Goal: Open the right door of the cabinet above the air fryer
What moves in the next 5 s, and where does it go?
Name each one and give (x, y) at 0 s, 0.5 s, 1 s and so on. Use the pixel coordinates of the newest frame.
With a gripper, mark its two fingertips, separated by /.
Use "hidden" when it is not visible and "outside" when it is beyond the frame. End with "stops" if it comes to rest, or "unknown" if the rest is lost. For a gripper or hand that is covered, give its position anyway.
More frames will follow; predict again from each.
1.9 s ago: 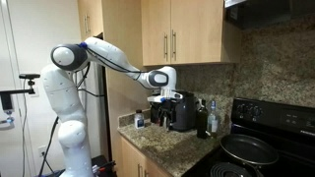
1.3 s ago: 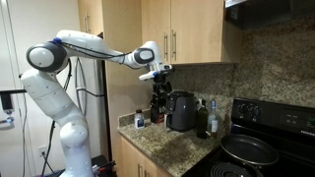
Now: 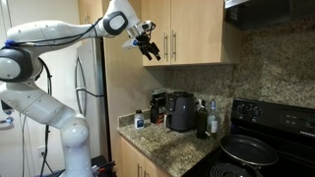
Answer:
gripper: (160, 59)/(152, 59) (162, 52)/(155, 51) (166, 50)/(159, 48) (171, 50)/(164, 49) (179, 55)/(174, 55) (176, 55)/(175, 55) (174, 55)/(174, 55) (171, 54)/(171, 54) (170, 54)/(170, 54) (168, 54)/(168, 54) (166, 53)/(166, 53)

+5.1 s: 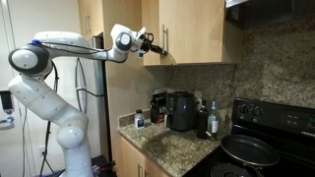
gripper: (166, 53)/(166, 53) (165, 53)/(165, 53) (161, 50)/(161, 50) (159, 47)/(159, 47) (162, 47)/(162, 47) (161, 42)/(161, 42) (150, 77)/(152, 75) (129, 77)/(129, 74) (132, 51)/(128, 52) (146, 44)/(140, 47) (150, 32)/(146, 37)

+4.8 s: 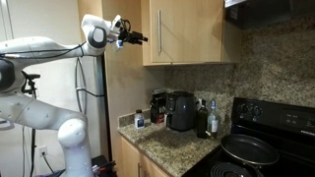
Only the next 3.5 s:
gripper: (148, 39)/(142, 43) (153, 29)/(150, 34) (158, 25)/(157, 31) (153, 15)/(159, 22) (151, 43)/(155, 43) (124, 58)/(125, 56) (130, 39)/(126, 40) (144, 19)/(140, 22)

